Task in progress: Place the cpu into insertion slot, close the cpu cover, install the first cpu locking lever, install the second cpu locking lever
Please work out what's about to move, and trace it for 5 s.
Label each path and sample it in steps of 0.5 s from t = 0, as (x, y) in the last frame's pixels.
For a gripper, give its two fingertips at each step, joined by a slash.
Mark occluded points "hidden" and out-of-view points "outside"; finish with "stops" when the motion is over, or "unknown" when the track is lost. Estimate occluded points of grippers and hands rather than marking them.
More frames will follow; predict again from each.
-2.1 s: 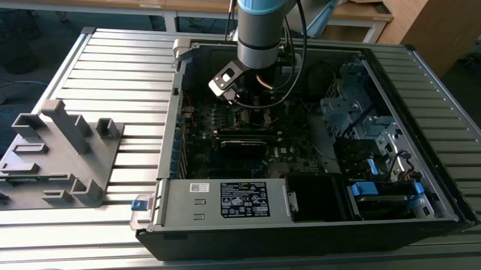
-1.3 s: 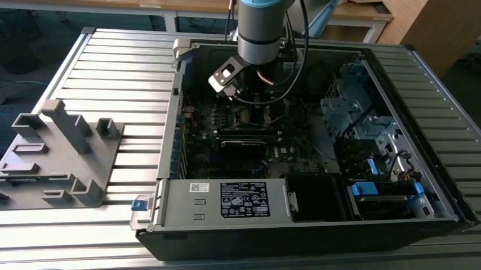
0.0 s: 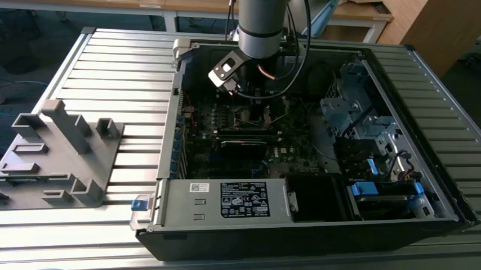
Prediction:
gripper: (256, 120)/(254, 104) (256, 117)/(255, 107) (256, 114)/(255, 110) (255, 112)/(255, 112) stops

